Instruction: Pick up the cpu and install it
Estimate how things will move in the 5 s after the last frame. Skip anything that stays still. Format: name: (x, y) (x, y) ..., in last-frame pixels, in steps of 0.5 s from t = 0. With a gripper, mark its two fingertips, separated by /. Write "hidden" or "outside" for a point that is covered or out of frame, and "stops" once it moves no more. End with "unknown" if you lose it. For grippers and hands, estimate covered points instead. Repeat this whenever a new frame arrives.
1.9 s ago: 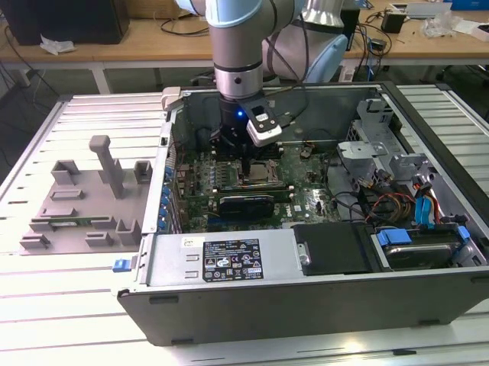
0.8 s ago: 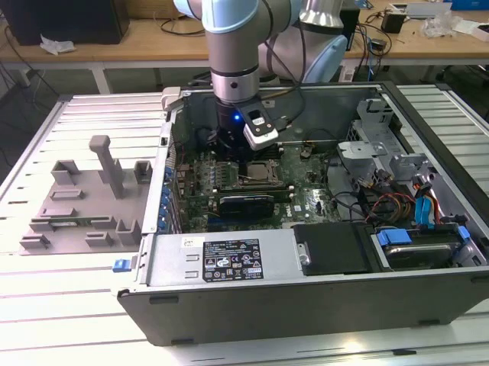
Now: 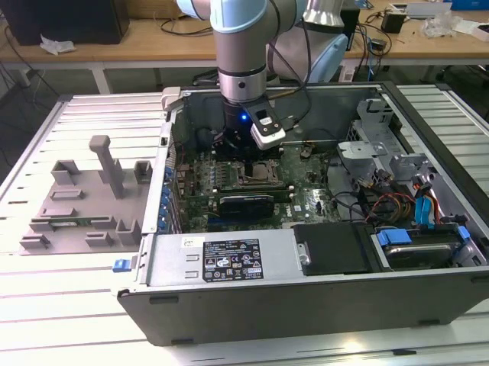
gripper: (250, 175)/(249, 175) (250, 175)/(249, 175) (250, 172)/(249, 172) (249, 171)/(249, 171) (249, 169)/(249, 169) (249, 165)/(249, 165) (249, 163)/(249, 163) (250, 161)/(250, 161) (256, 161)/(256, 161) stops

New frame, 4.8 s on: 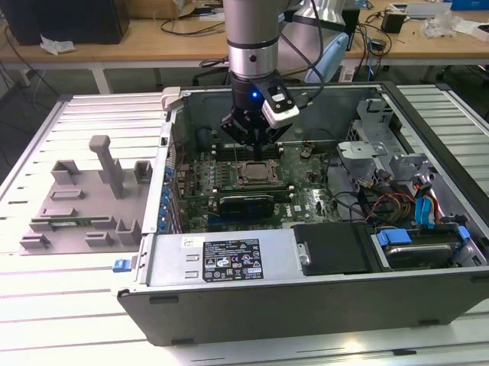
gripper: (258, 161)/(258, 161) (258, 161)/(258, 161) (259, 161)/(258, 161) (259, 161)/(258, 161) (258, 161)/(258, 161) (254, 161)/(254, 161) (249, 161)/(249, 161) (245, 161)/(244, 161) (240, 162)/(240, 162) (235, 162)/(235, 162) (230, 162)/(230, 162)

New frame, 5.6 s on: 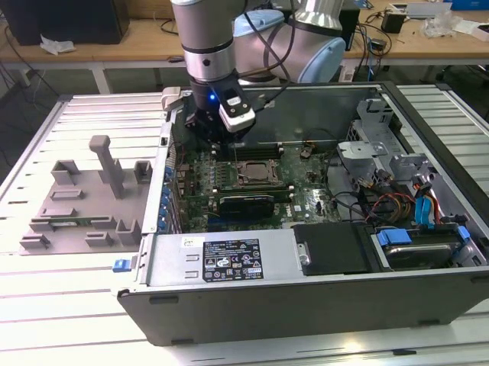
metal socket locking lever: (235, 154) (235, 154) (235, 154) (235, 154) (239, 154) (243, 154) (247, 154) (251, 154) stops
gripper: (227, 157)/(227, 157) (226, 150)/(226, 150) (226, 146)/(226, 146) (227, 146)/(226, 146) (231, 145)/(231, 145) (236, 145)/(236, 145) (244, 145)/(243, 145) (247, 145)/(247, 145) (248, 145)/(247, 145) (250, 147)/(249, 147) (251, 149)/(251, 149)

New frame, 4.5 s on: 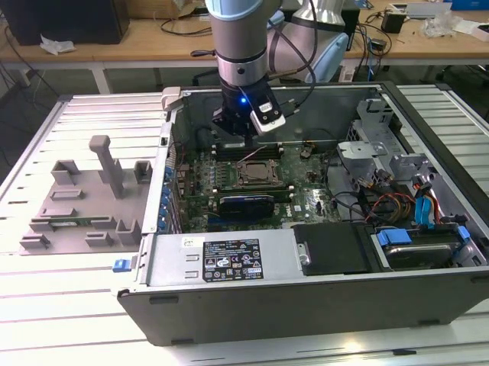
gripper: (250, 147)/(249, 147) (251, 149)/(251, 149) (254, 151)/(253, 151) (255, 154)/(255, 154) (255, 152)/(254, 152) (254, 150)/(254, 150) (254, 153)/(254, 153) (256, 155)/(256, 155) stops

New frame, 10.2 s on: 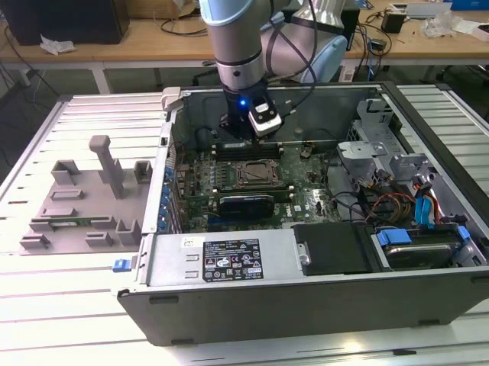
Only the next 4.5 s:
gripper: (258, 151)/(258, 151) (258, 151)/(258, 151) (259, 154)/(259, 154) (259, 160)/(259, 160) (258, 163)/(258, 163) (258, 167)/(258, 167) stops

